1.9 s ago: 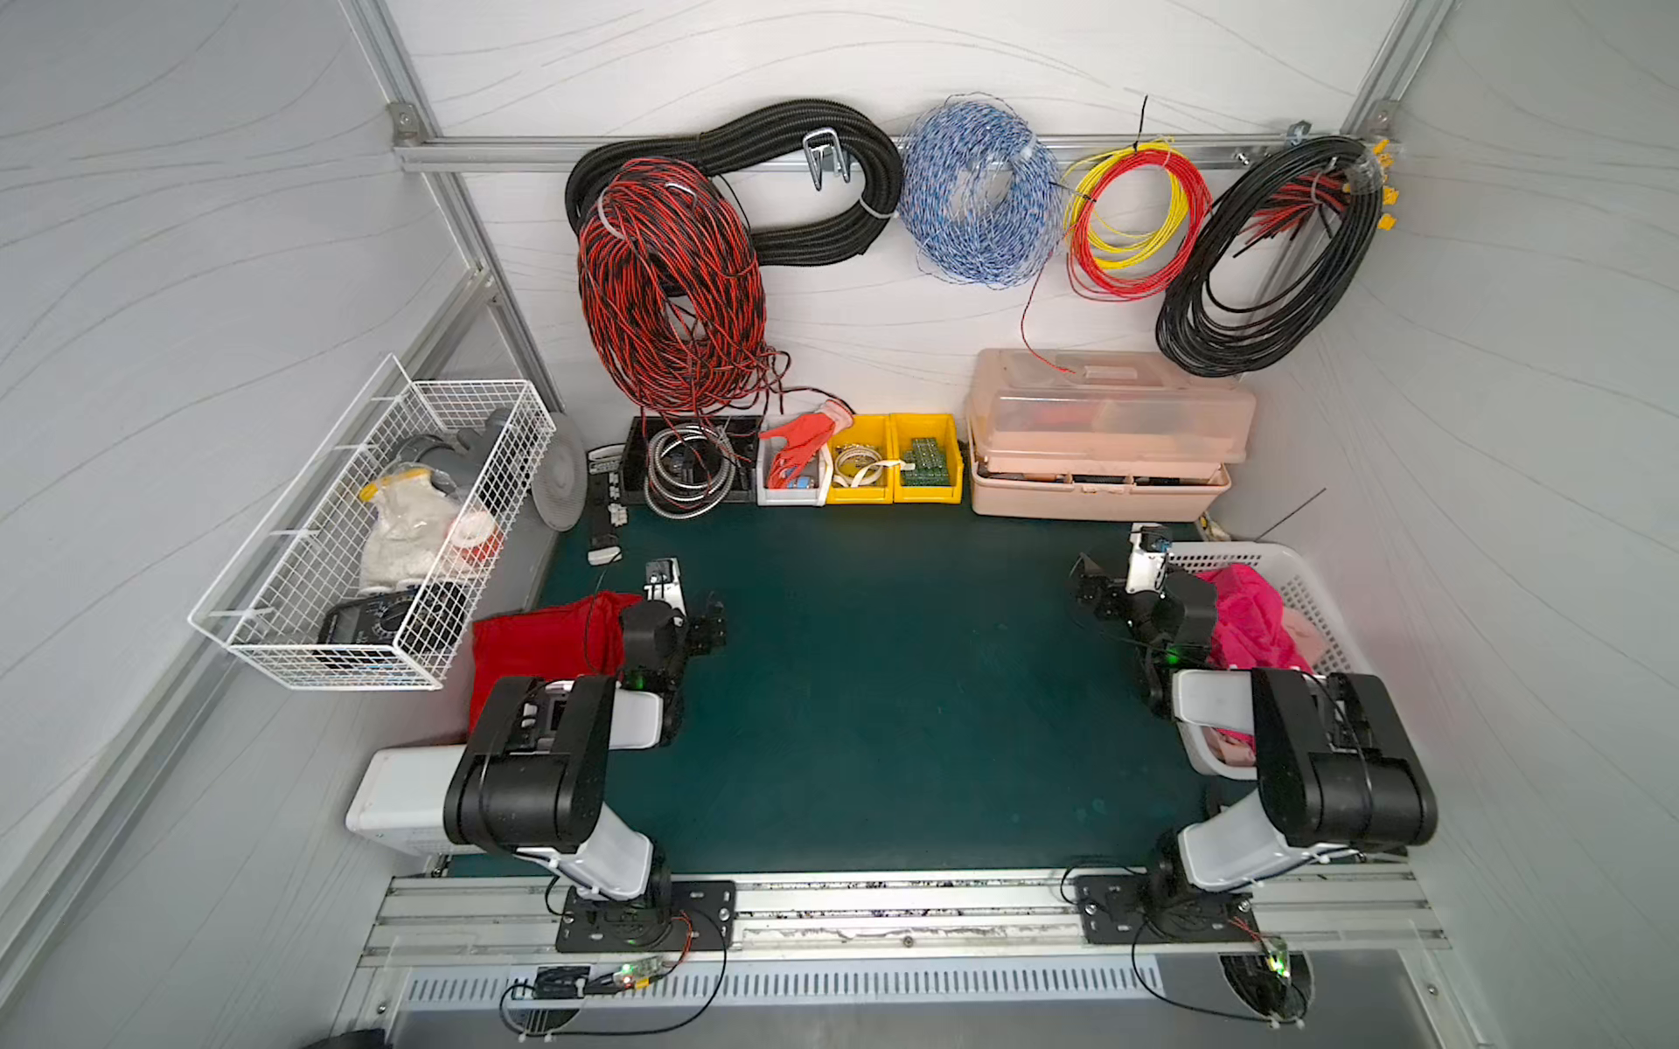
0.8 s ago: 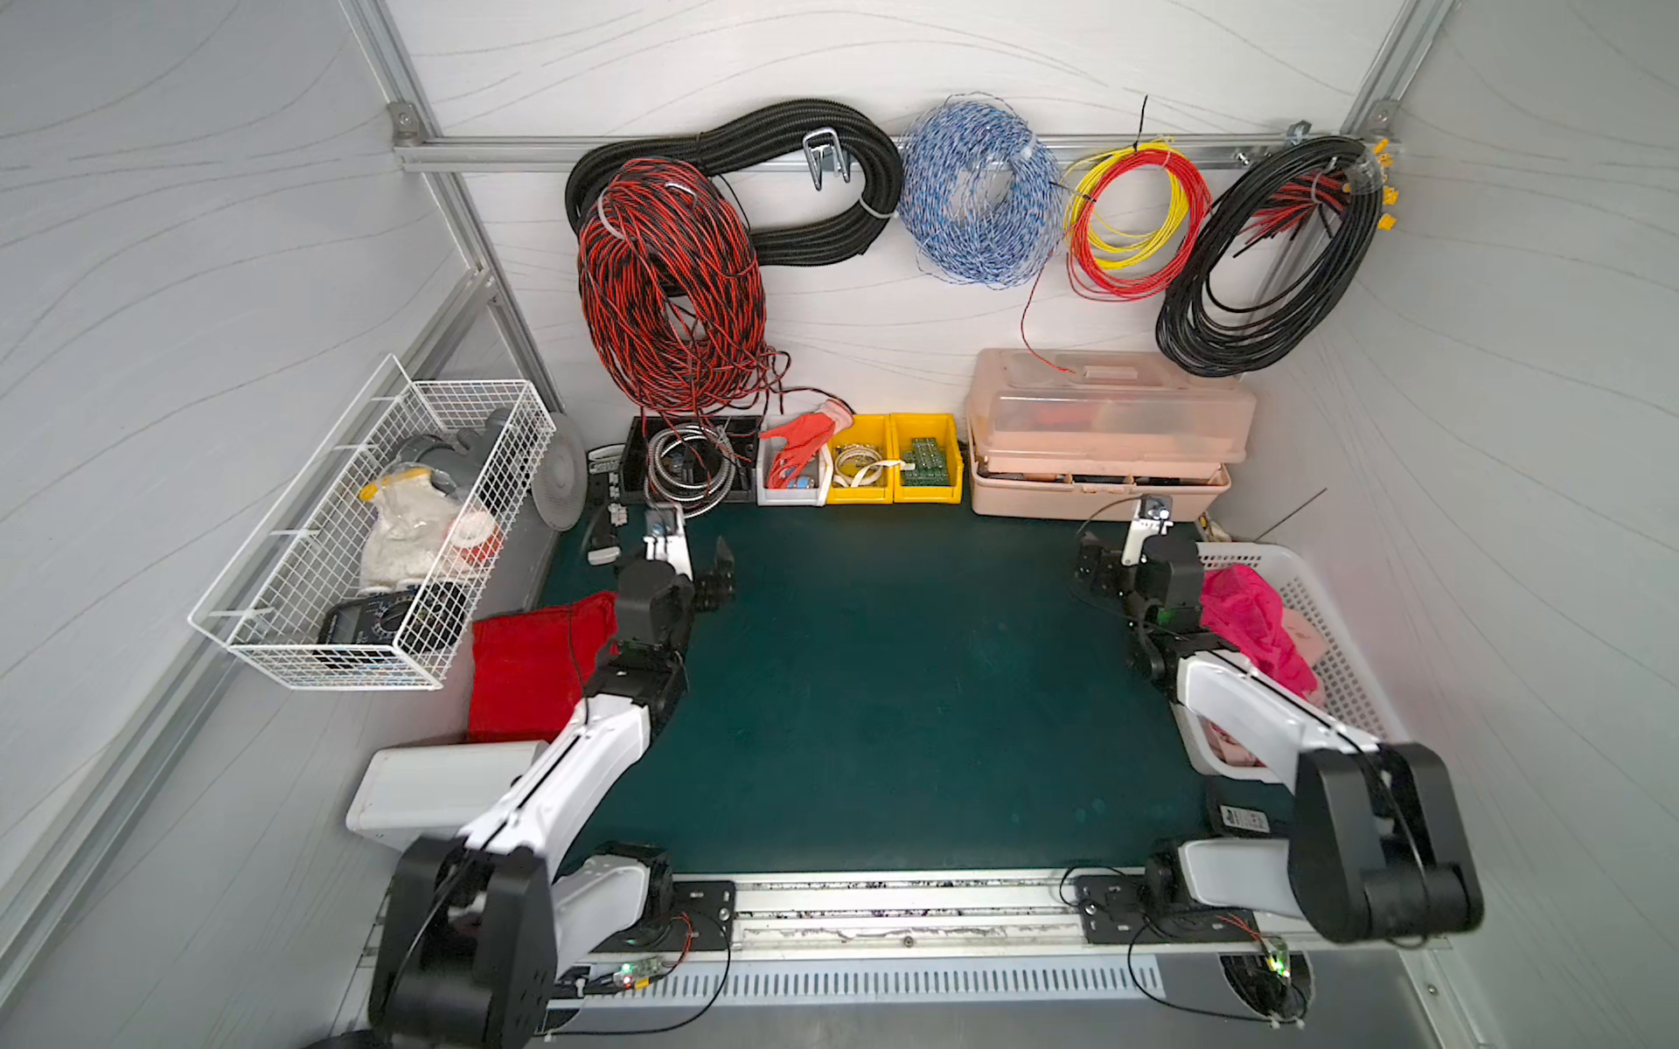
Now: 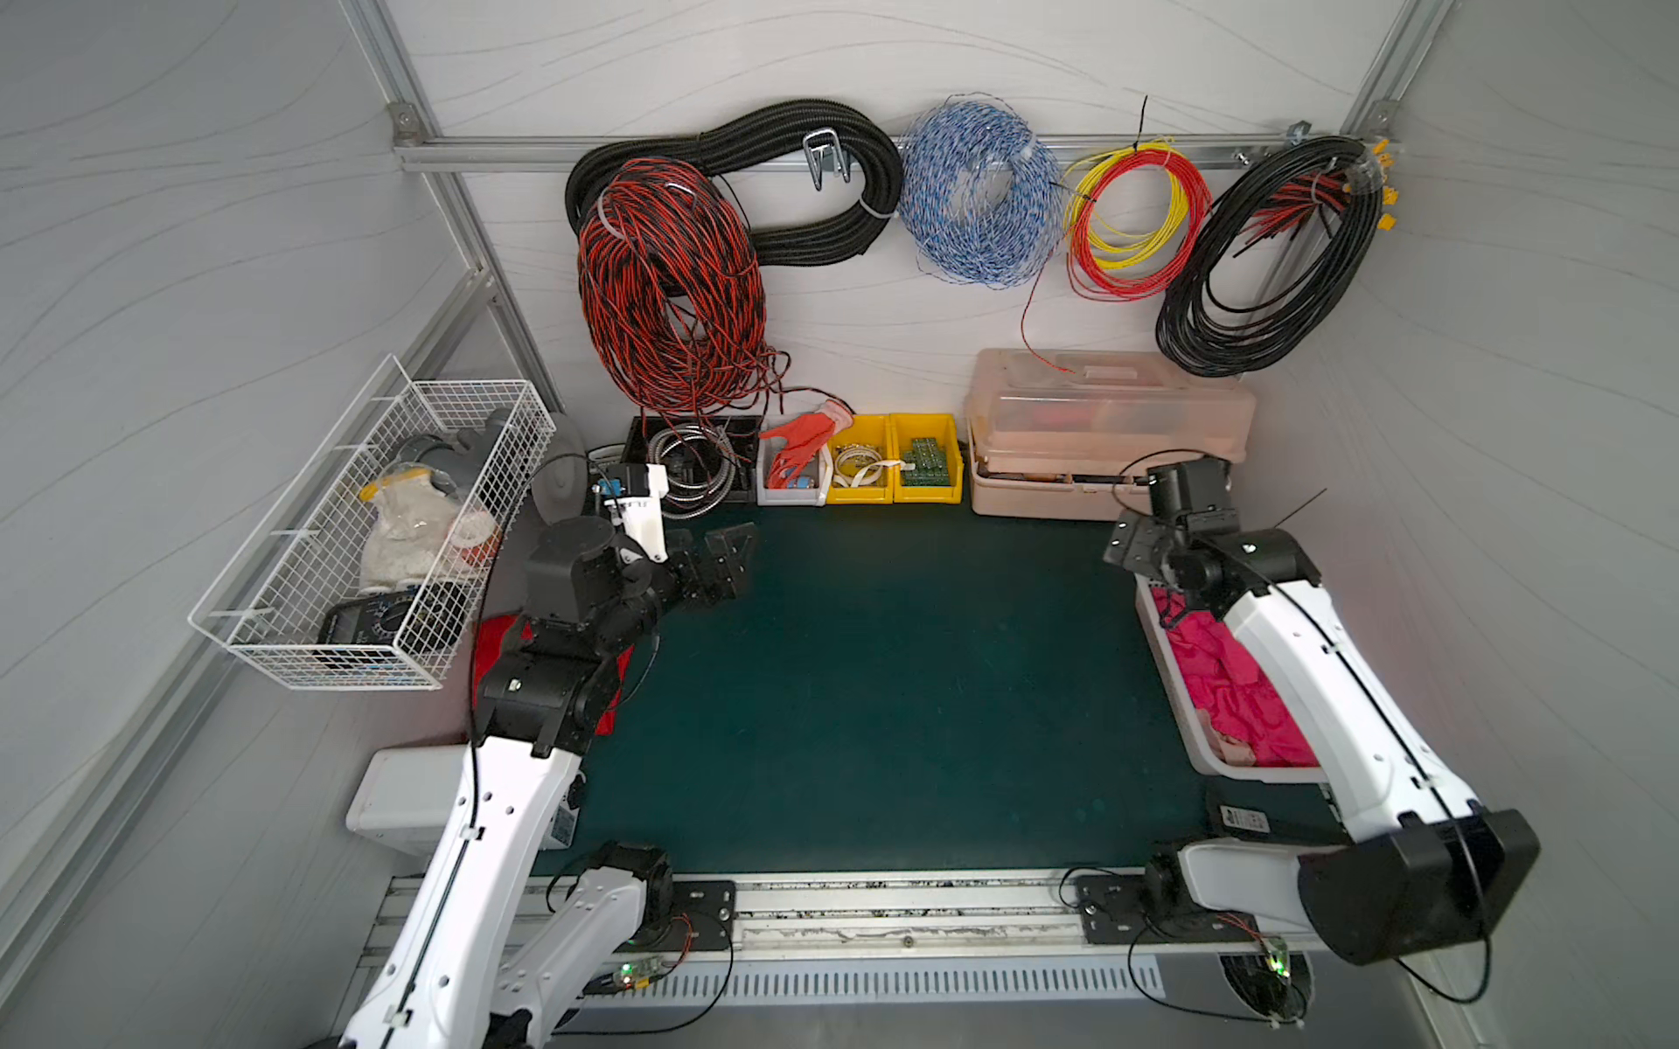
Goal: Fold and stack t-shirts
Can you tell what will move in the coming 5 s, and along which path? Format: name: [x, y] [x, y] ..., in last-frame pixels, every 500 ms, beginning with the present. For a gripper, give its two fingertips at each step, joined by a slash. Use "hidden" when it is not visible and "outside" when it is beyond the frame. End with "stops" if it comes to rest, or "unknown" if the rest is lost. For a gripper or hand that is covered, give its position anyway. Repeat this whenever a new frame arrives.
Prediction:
magenta t-shirt: [1241, 661] [1241, 661] [1223, 661] [1134, 661] [1031, 670] [1000, 690] [1000, 690] [998, 688] [993, 678] [981, 664] [939, 668]
left gripper: [753, 524]/[750, 566] [779, 587]/[779, 635] [782, 571]/[784, 622] [782, 581]/[781, 622] [780, 603]/[779, 637] [834, 643]/[829, 690] [922, 641]/[911, 686] [977, 639]/[961, 681] [961, 651]/[946, 690] [912, 663]/[902, 703] [870, 663]/[862, 704]
right gripper: [1120, 519]/[1104, 559] [1178, 616]/[1228, 671] [1170, 601]/[1196, 645] [986, 602]/[1000, 632] [825, 637]/[833, 658] [965, 603]/[963, 637] [1031, 611]/[1025, 643] [1064, 618]/[1057, 647] [1036, 589]/[1035, 607] [925, 536]/[930, 552] [853, 556]/[858, 572]

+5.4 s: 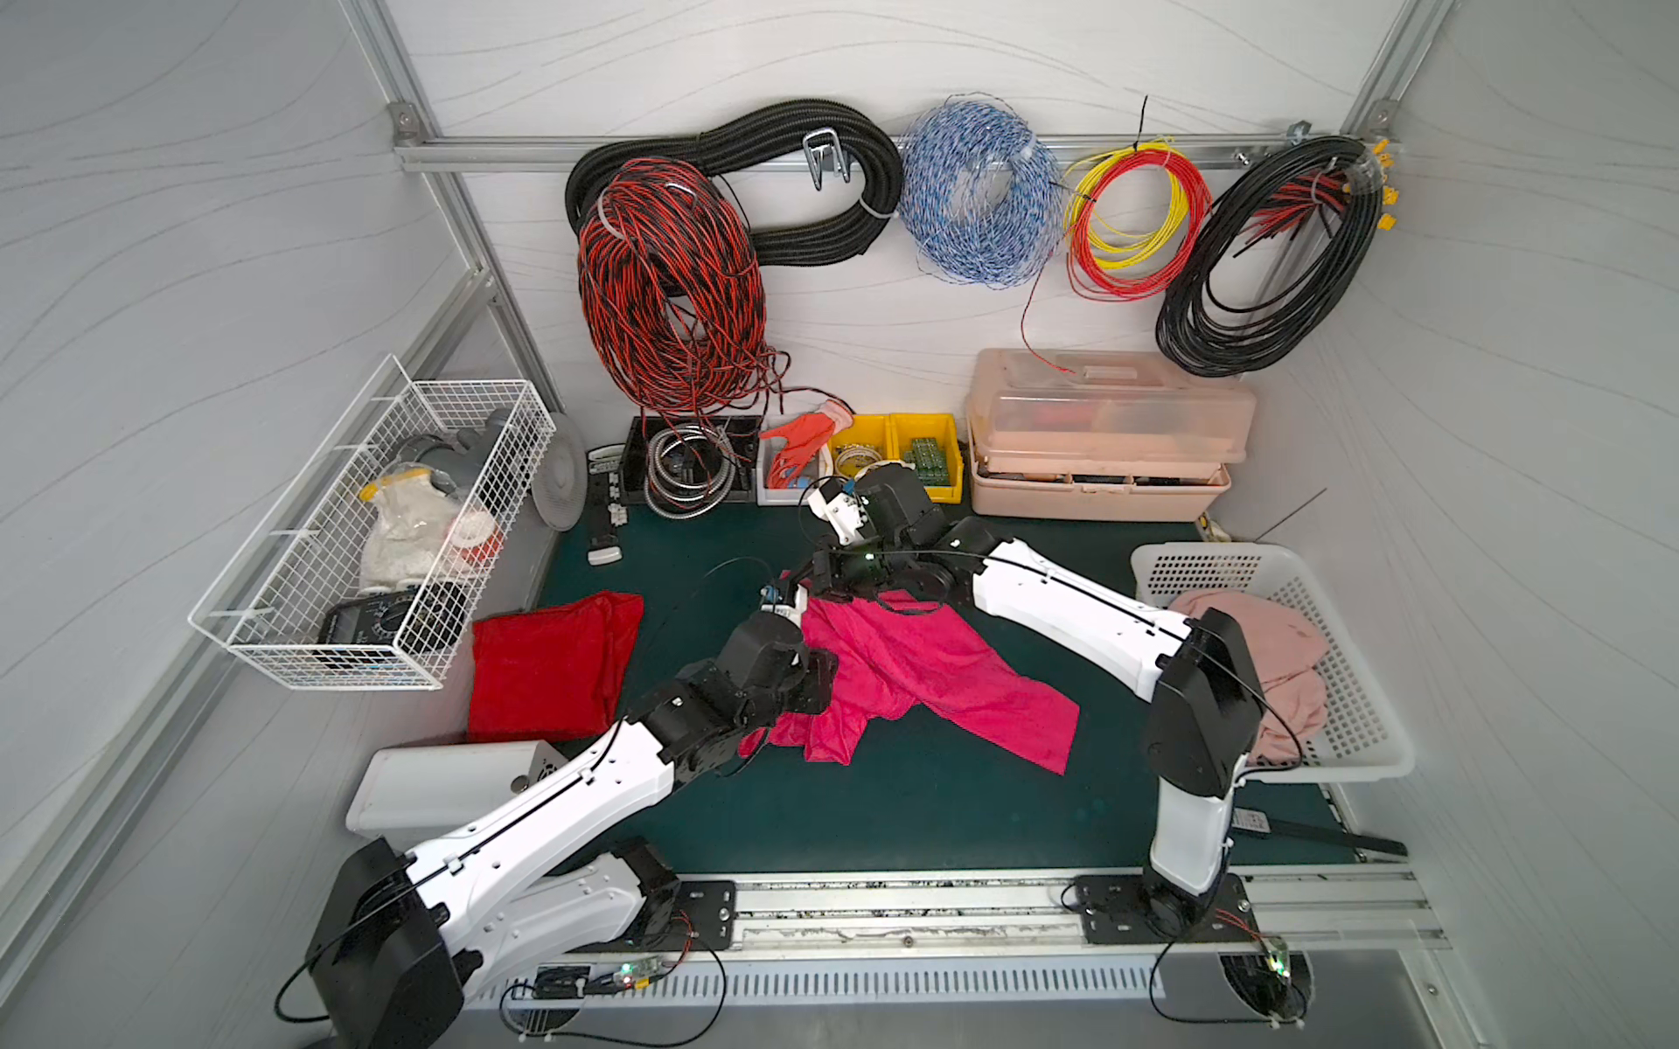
magenta t-shirt: [905, 671] [898, 660] [891, 649] [883, 643] [874, 644] [866, 645] [851, 651] [835, 670] [833, 682] [837, 663] [845, 623]
left gripper: [837, 663]/[829, 705] [858, 584]/[851, 616] [879, 504]/[873, 526] [881, 486]/[875, 506] [853, 562]/[848, 592] [825, 637]/[820, 678] [804, 694]/[799, 740] [816, 673]/[809, 711] [846, 586]/[837, 614] [837, 538]/[831, 557] [811, 518]/[804, 535]
right gripper: [795, 572]/[800, 587] [848, 591]/[849, 609] [902, 610]/[897, 630] [932, 607]/[926, 628] [928, 570]/[925, 591] [923, 533]/[924, 554] [871, 507]/[875, 532] [833, 531]/[839, 561] [899, 603]/[906, 626] [911, 624]/[916, 643] [892, 577]/[899, 597]

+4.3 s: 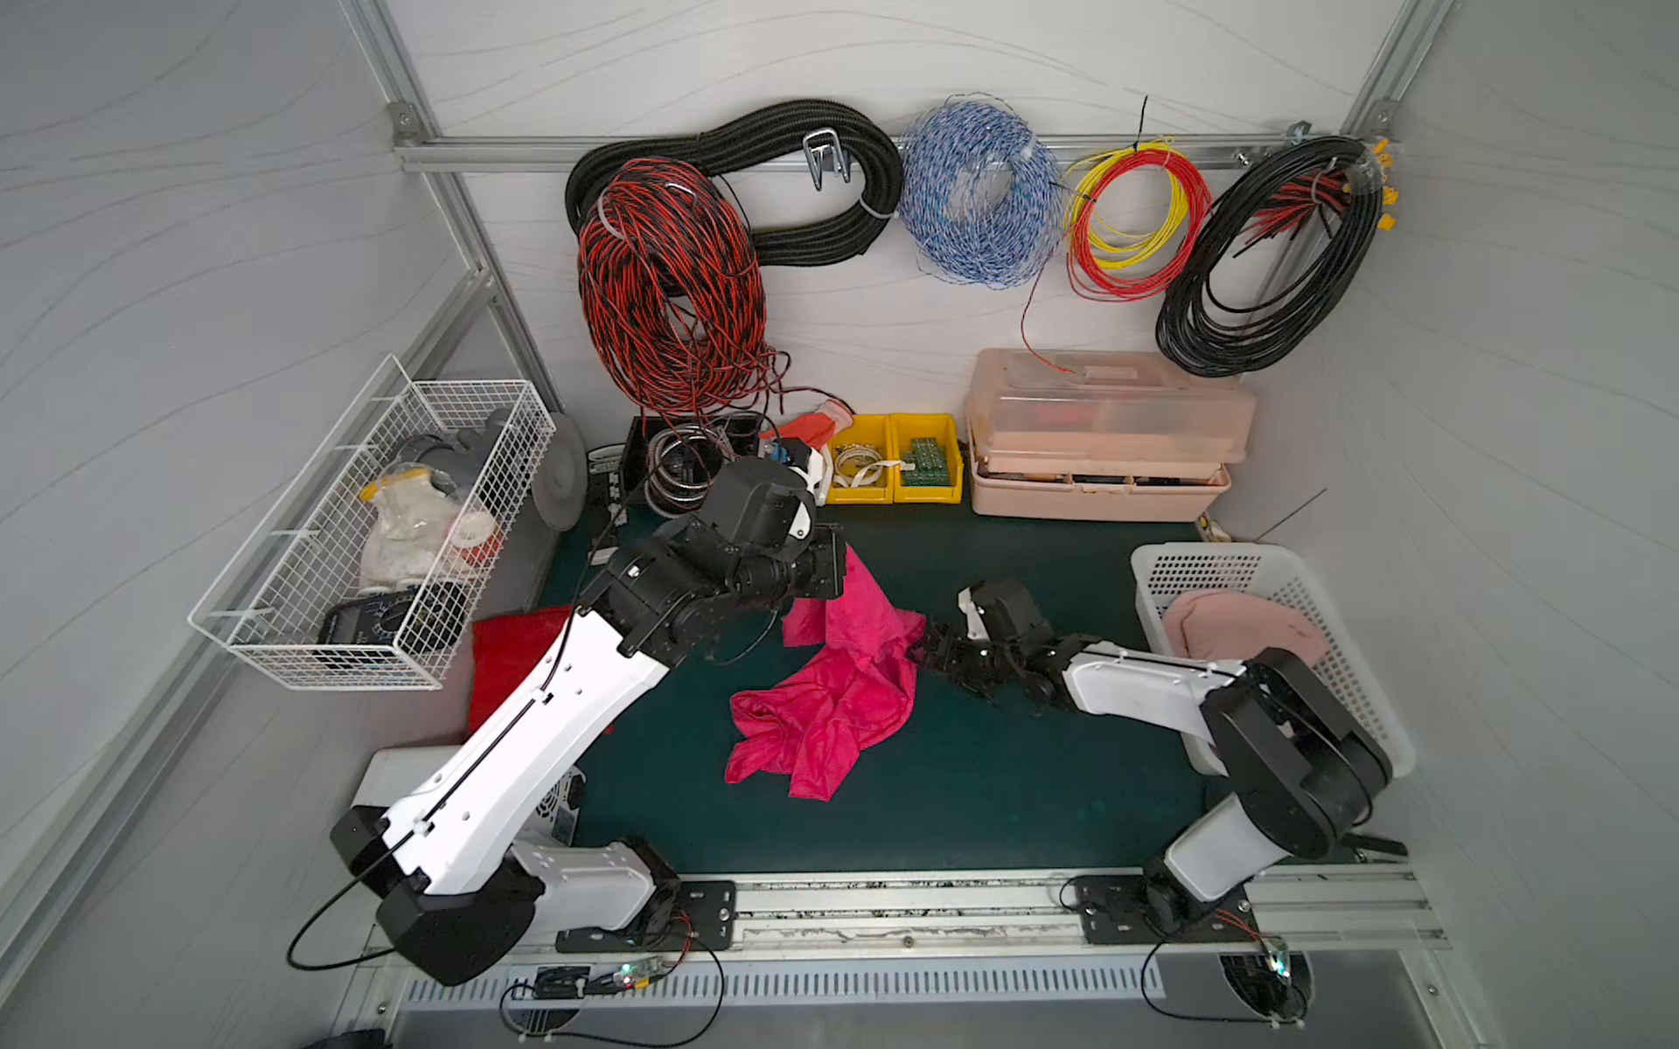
magenta t-shirt: [834, 679] [842, 639] [849, 599] [854, 572] [848, 599] [842, 626] [837, 639] [832, 643] [824, 645] stops
left gripper: [847, 545]/[842, 566] [821, 526]/[815, 544] [795, 506]/[788, 521] [768, 503]/[761, 517] [740, 567]/[733, 583] [712, 630]/[706, 650] [704, 656]/[699, 677] [711, 656]/[706, 677] [717, 667]/[711, 688] [719, 671]/[714, 692] [722, 625]/[724, 655]
right gripper: [918, 643]/[923, 661] [899, 596]/[906, 615] [881, 549]/[888, 569] [878, 520]/[885, 541] [937, 566]/[945, 583] [997, 611]/[1005, 626] [990, 598]/[999, 615] [939, 545]/[950, 569] [946, 590]/[956, 612] [942, 564]/[963, 590] [928, 569]/[949, 596]

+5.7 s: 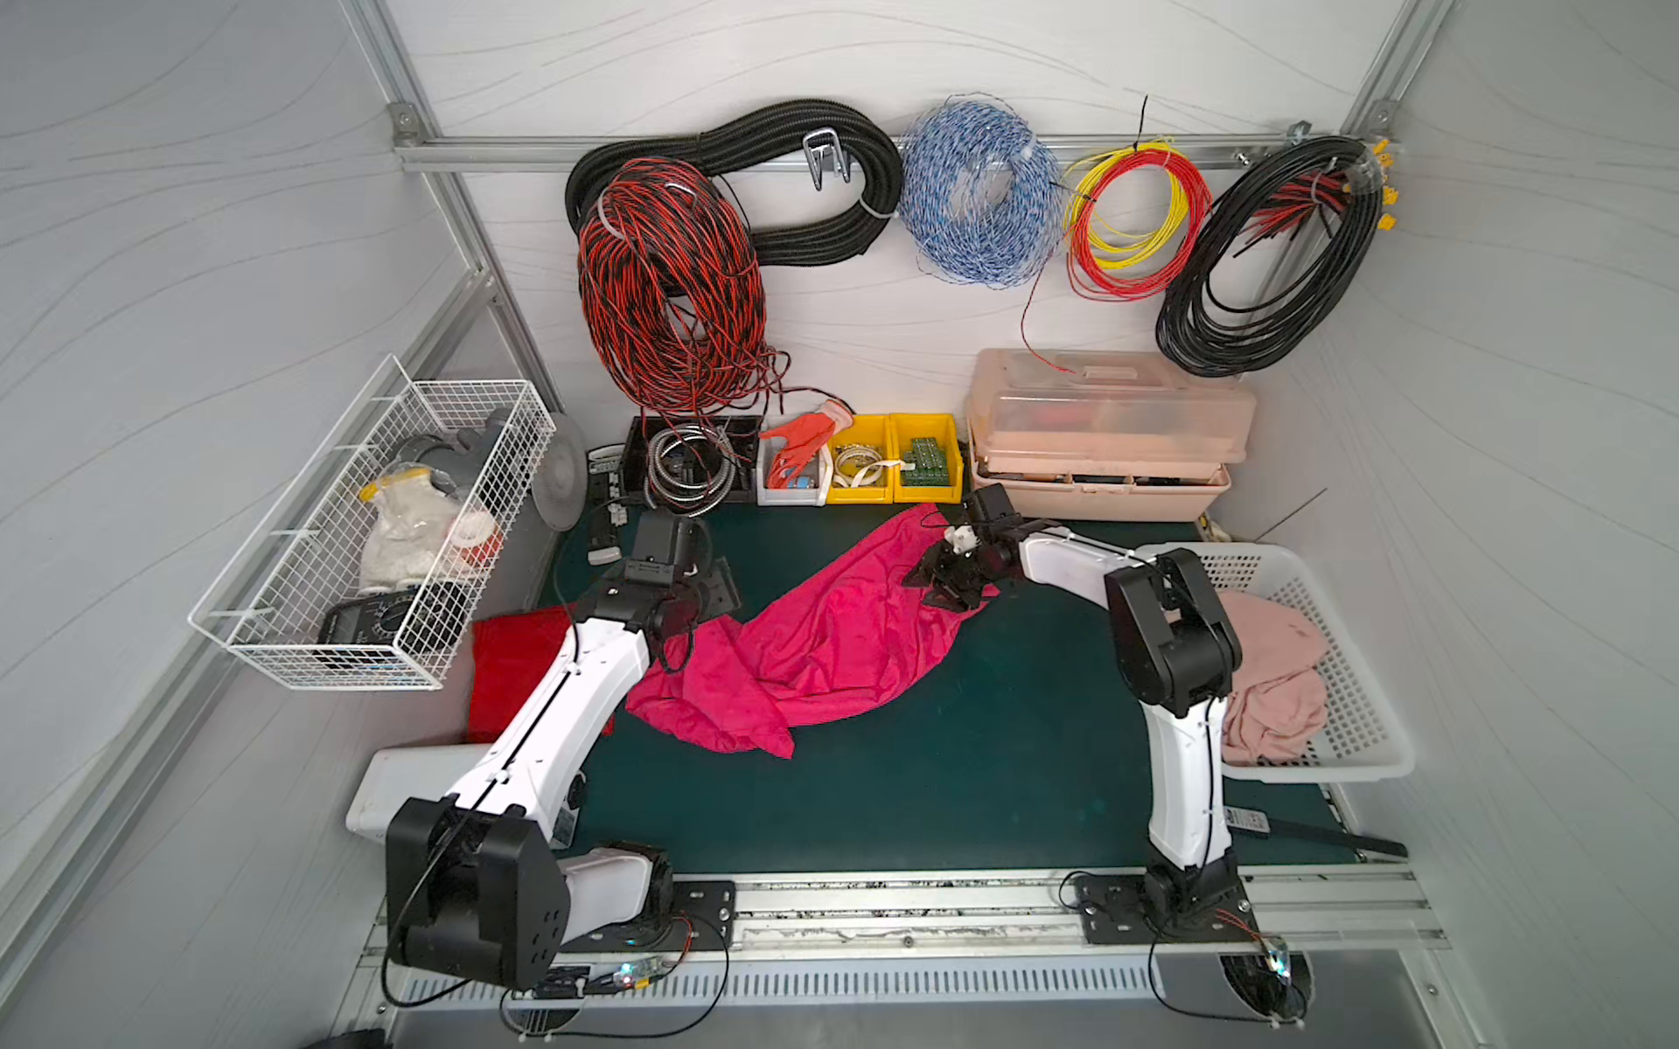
left gripper: [727, 561]/[740, 603] [735, 664]/[735, 691] [732, 703]/[727, 726] [727, 719]/[719, 742] [725, 707]/[718, 731] [727, 687]/[721, 710] [754, 630]/[746, 651] [733, 662]/[726, 683] [712, 693]/[706, 714] [694, 722]/[689, 742] [687, 737]/[682, 755]
right gripper: [908, 577]/[929, 603] [914, 601]/[937, 625] [914, 610]/[939, 632] [914, 616]/[939, 637] [916, 626]/[938, 646] [905, 634]/[929, 652] [895, 635]/[921, 654] [898, 612]/[923, 631] [900, 588]/[925, 608] [900, 570]/[924, 591] [889, 577]/[913, 595]

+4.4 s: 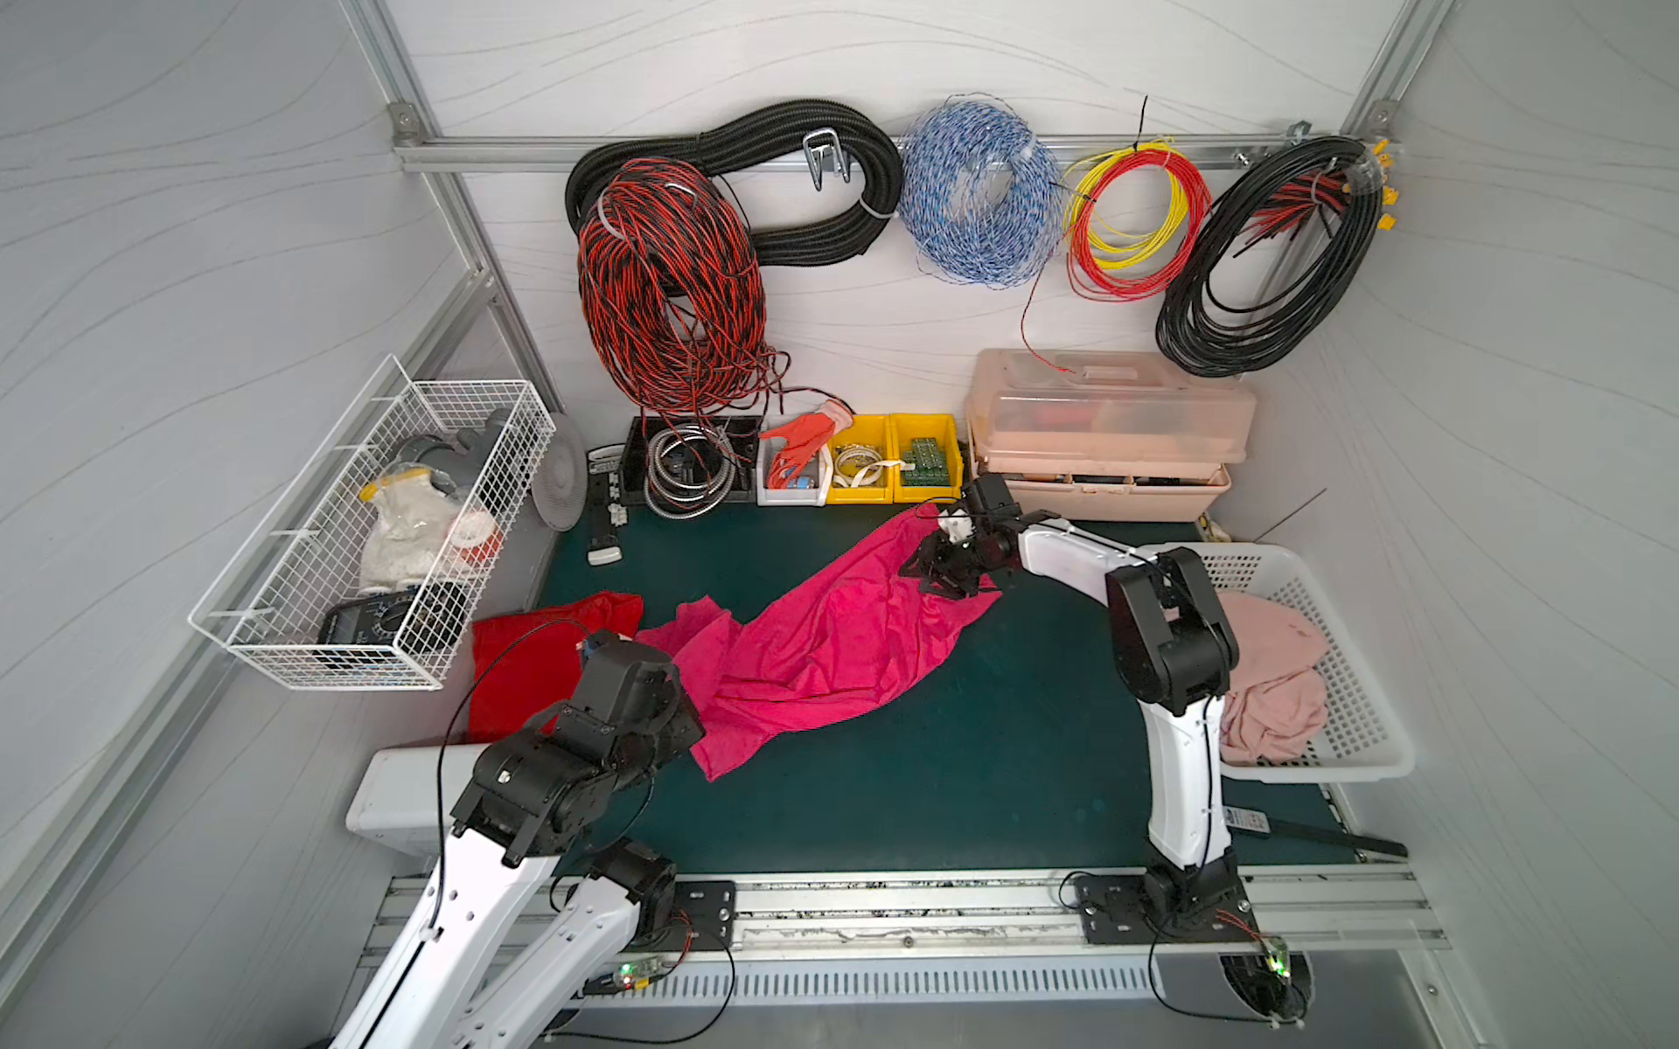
magenta t-shirt: [811, 648] [809, 648] [808, 648] [811, 652] [813, 656] [813, 656] [820, 655] [838, 653] [851, 665] [846, 696] [843, 711]
left gripper: [695, 719]/[690, 740] [689, 734]/[683, 753] [684, 740]/[679, 759] [682, 747]/[677, 765] [682, 750]/[677, 768] [682, 750]/[677, 768] [688, 738]/[683, 757] [694, 711]/[688, 729] [676, 720]/[670, 738] [647, 783]/[639, 801] [643, 803]/[635, 822]
right gripper: [902, 569]/[926, 590] [892, 576]/[915, 594] [898, 582]/[922, 595] [898, 563]/[920, 572] [899, 562]/[920, 570] [904, 577]/[925, 584] [927, 576]/[948, 582] [981, 606]/[1000, 616] [1018, 677]/[1035, 691] [1031, 705]/[1053, 720] [1039, 755]/[1059, 766]

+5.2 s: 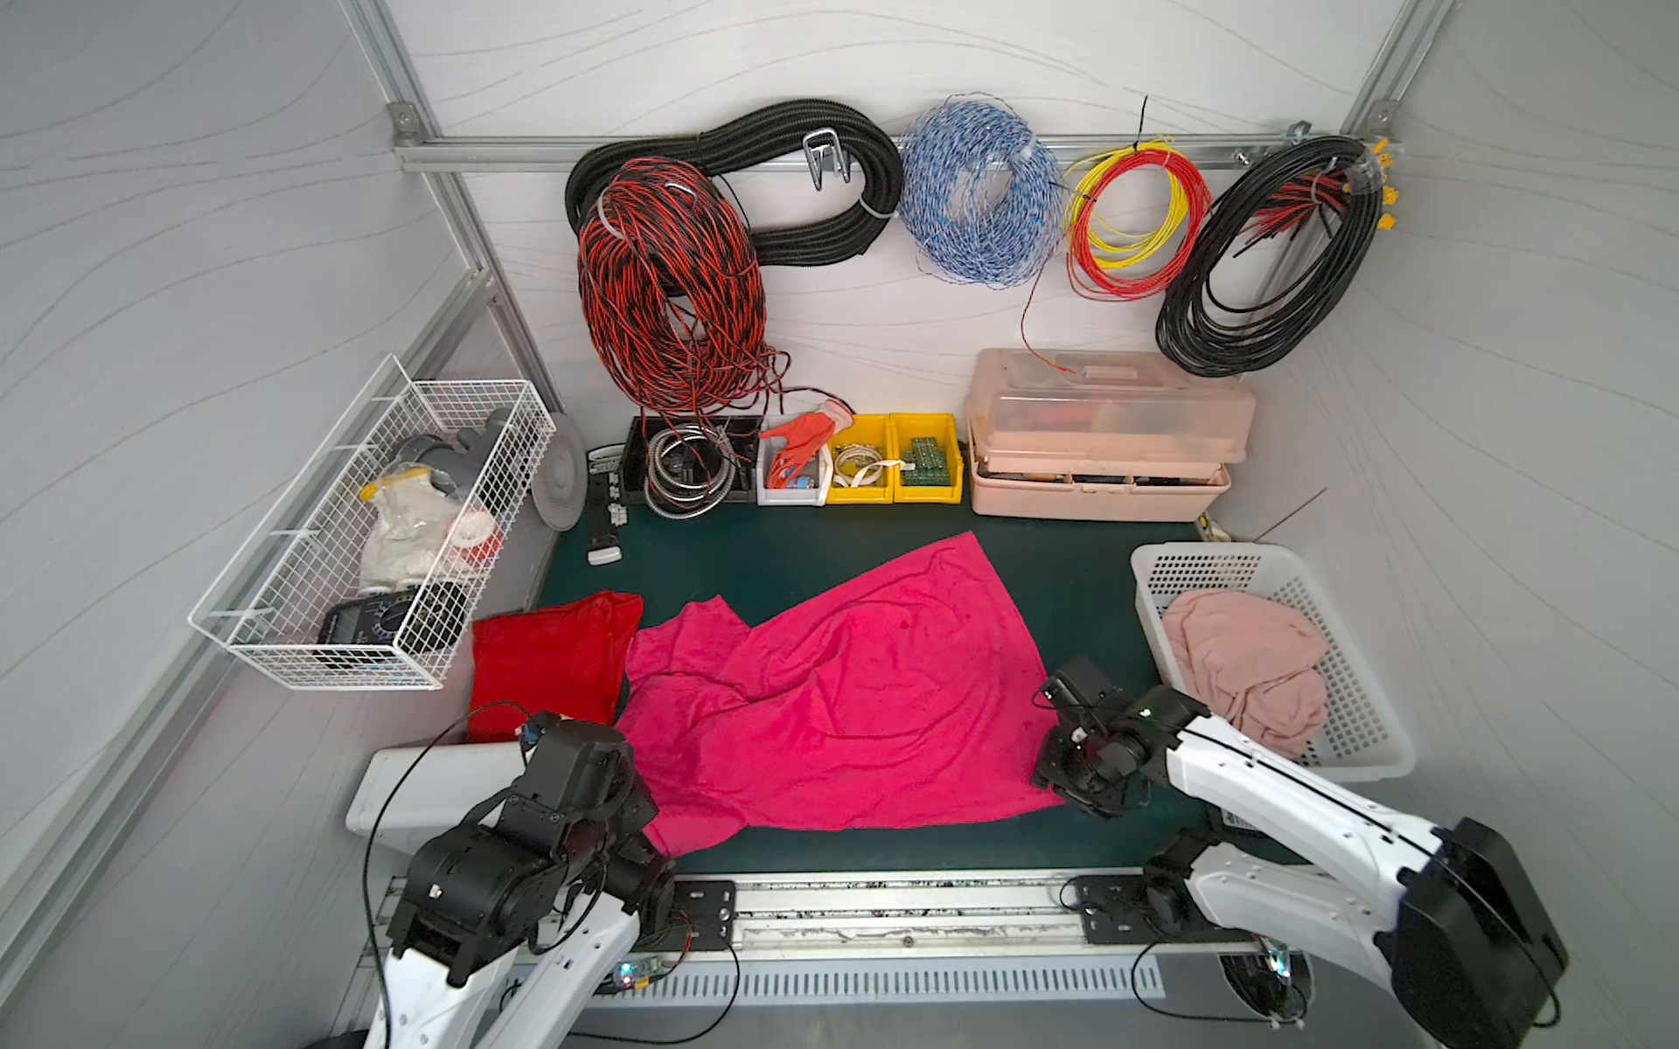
magenta t-shirt: [842, 713] [845, 705] [839, 663] stops
left gripper: [651, 800]/[643, 818] [659, 750]/[651, 768] [706, 650]/[685, 679] [700, 656]/[679, 684] [698, 663]/[674, 690] [698, 667]/[674, 693] [698, 672]/[674, 698] [698, 676]/[674, 702] [698, 679]/[674, 705] stops
right gripper: [1036, 779]/[1055, 789] [1034, 745]/[1049, 758] [965, 580]/[992, 606] [989, 619]/[1015, 645] [965, 601]/[994, 627] [960, 582]/[991, 608] [948, 571]/[980, 597] [956, 588]/[988, 616] [940, 567]/[973, 598] [921, 566]/[957, 598] [933, 561]/[970, 590]

